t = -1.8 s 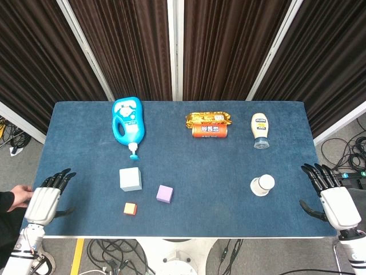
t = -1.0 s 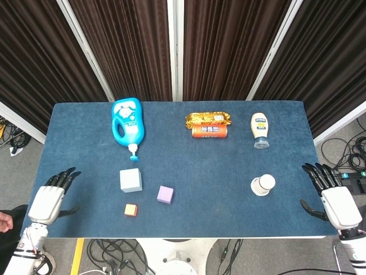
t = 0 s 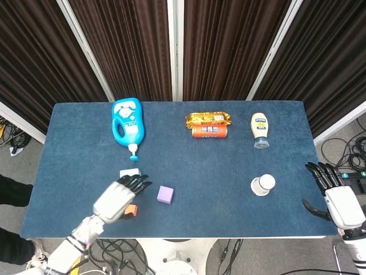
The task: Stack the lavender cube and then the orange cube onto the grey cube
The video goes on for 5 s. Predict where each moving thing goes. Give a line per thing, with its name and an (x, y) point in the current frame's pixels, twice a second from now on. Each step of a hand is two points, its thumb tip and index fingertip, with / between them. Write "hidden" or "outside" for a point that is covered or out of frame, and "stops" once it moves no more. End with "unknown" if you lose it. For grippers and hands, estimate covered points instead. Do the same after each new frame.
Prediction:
lavender cube: (165, 195) (165, 195) (165, 195) (165, 195) (165, 195) (167, 194) (159, 182) (136, 173) (128, 174) (131, 176) (132, 176)
left robot hand: (133, 214)/(152, 183) (161, 216)/(182, 188) (164, 207)/(181, 185) (163, 204)/(179, 184) (163, 203)/(179, 184) (164, 202)/(179, 184) (157, 190)/(171, 170) (135, 180)/(147, 158) (128, 181)/(139, 159) (130, 183)/(142, 161) (130, 184)/(143, 163)
right robot hand: (303, 199)/(305, 165) (305, 199)/(308, 164) (307, 197)/(312, 163) (309, 197)/(315, 162) (309, 197)/(315, 162) (309, 196)/(315, 162) (306, 197)/(312, 163) stops
human hand: outside outside (9, 151)/(6, 157) (11, 188)/(6, 194) outside outside outside outside outside outside outside

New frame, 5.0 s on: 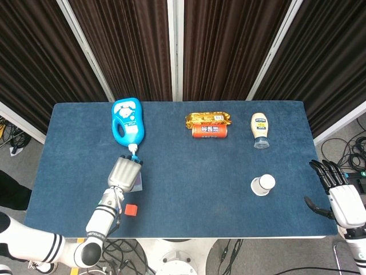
left robot hand: (130, 184)/(143, 163) (129, 186)/(142, 163) (126, 187)/(139, 158) (98, 190)/(107, 158) (90, 209)/(100, 182) (109, 225)/(122, 206) (123, 222)/(136, 207) (127, 220)/(139, 203) (129, 218)/(140, 202) (129, 217)/(140, 202) (125, 218)/(136, 202)

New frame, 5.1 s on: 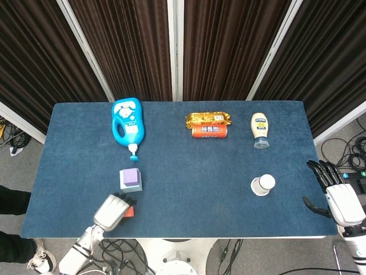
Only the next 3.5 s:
orange cube: (128, 212) (97, 198) (102, 174) (117, 175) (127, 175) stops
left robot hand: (125, 218)/(136, 202) (95, 206)/(106, 188) (102, 181)/(110, 163) (117, 182)/(126, 164) (127, 182)/(137, 165) (129, 181)/(138, 165) (128, 183)/(139, 165) (126, 184)/(139, 163)

